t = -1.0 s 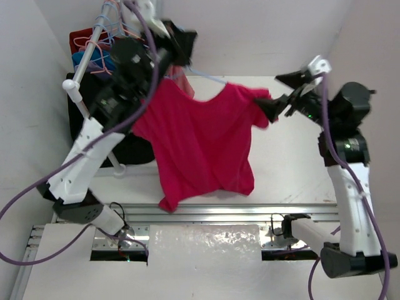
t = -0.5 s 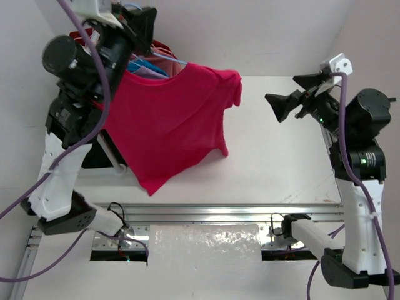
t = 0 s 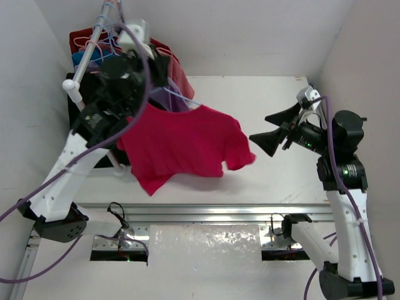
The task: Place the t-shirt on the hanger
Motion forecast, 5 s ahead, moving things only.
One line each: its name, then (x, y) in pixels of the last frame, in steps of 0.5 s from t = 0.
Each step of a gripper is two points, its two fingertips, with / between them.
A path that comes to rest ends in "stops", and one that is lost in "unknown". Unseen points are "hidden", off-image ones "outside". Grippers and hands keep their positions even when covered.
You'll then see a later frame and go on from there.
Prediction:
magenta t-shirt: (180, 144) (170, 131) (186, 148) (190, 150) (190, 148) (184, 145) (167, 138) (148, 129) (139, 137) (139, 146) (140, 145)
light blue hanger: (162, 93) (142, 77) (174, 99) (183, 103) (182, 101) (172, 103) (148, 92) (122, 74) (99, 88) (98, 104) (100, 102)
robot's left gripper: (164, 56)/(165, 56) (145, 36)/(145, 36) (192, 68)/(192, 68) (192, 65)/(192, 65) (183, 63)/(193, 66) (124, 61)/(153, 66) (93, 118)/(119, 127) (95, 141)/(118, 147) (109, 145)/(132, 153) (110, 146)/(133, 153) (103, 147)/(127, 150)
robot's right gripper: (251, 135)/(264, 118) (249, 140)/(259, 118) (245, 132)/(250, 115) (222, 141)/(225, 132) (227, 137)/(227, 137) (219, 133)/(219, 133) (196, 120)/(196, 120) (174, 99)/(174, 99) (146, 120)/(146, 120) (143, 128)/(143, 128) (150, 141)/(156, 123)

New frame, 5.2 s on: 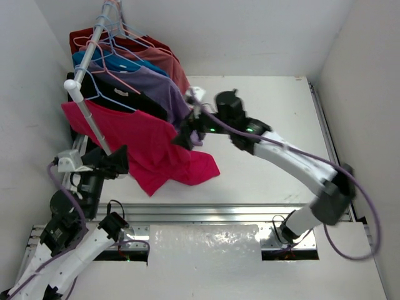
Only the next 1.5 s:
robot's left gripper: (102, 147)/(126, 145) (89, 154)/(114, 147) (72, 159)/(100, 153) (77, 159)/(105, 155)
robot's right gripper: (173, 140)/(183, 122) (261, 155)/(285, 143) (281, 168)/(307, 163) (283, 169)/(310, 165)

